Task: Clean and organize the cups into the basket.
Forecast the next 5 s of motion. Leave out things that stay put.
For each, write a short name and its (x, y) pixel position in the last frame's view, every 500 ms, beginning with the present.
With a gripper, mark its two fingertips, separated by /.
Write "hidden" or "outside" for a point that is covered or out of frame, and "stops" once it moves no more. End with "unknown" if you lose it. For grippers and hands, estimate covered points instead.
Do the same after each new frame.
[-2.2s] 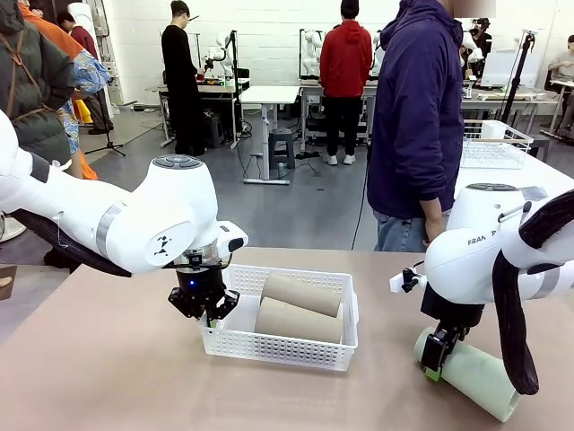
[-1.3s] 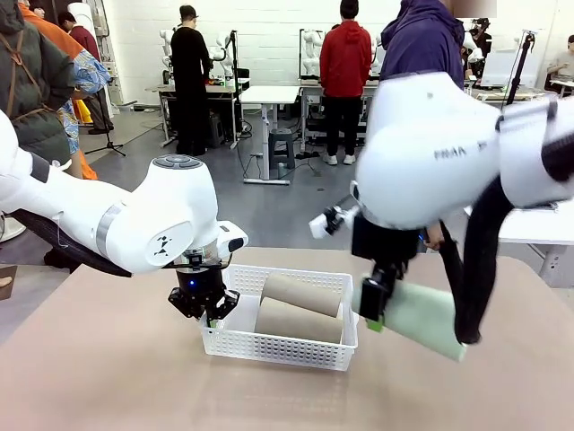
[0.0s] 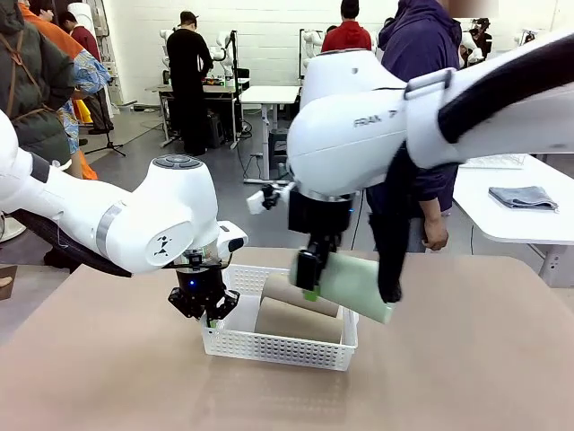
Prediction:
mint green cup: (344, 284) (308, 258) (309, 262) (314, 277) (313, 288) (311, 297) stops
robot's right gripper: (324, 273)/(309, 296) (291, 248)/(278, 269) (290, 250)/(279, 270) (292, 262)/(283, 283) (289, 269)/(282, 292) (291, 270)/(284, 295) (307, 258)/(293, 280) (431, 246)/(395, 270) (485, 275)/(437, 299) (477, 272)/(430, 289) outside/(568, 235)

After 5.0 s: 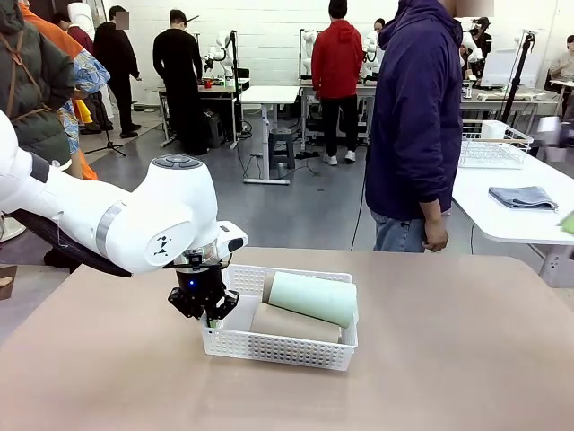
mint green cup: (313, 298) (313, 298) (313, 298) (313, 298) (313, 298) (313, 298) (305, 298) (266, 295) (190, 290) (149, 289) (145, 289)
white plastic basket: (280, 318) (280, 318) (280, 318) (280, 318) (280, 318) (280, 318) (272, 317) (233, 315) (156, 310) (113, 308) (111, 309)
beige cup: (295, 329) (295, 329) (295, 329) (295, 329) (295, 329) (295, 329) (287, 328) (247, 326) (168, 321) (125, 320) (122, 321)
beige cup: (301, 296) (301, 296) (301, 296) (301, 296) (301, 296) (301, 296) (294, 296) (257, 294) hidden hidden hidden
robot's left gripper: (211, 330)/(209, 330) (211, 330)/(209, 330) (212, 330)/(209, 330) (212, 330)/(209, 330) (212, 330)/(209, 330) (212, 330)/(209, 330) (212, 330)/(209, 330) (197, 329)/(195, 329) (74, 321)/(72, 320) (51, 327)/(23, 323) (60, 322)/(21, 317)
robot's right gripper: outside/(568, 235) outside outside outside outside outside stops

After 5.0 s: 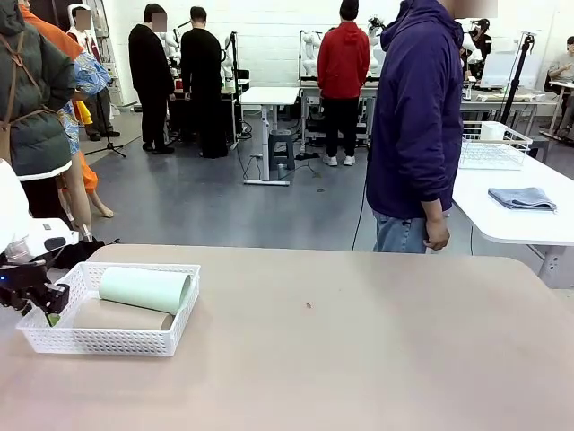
robot's left gripper: (60, 322)/(21, 317) (58, 324)/(18, 319) (63, 295)/(19, 292) (42, 247)/outside (33, 261)/outside (26, 263)/outside outside outside outside outside outside

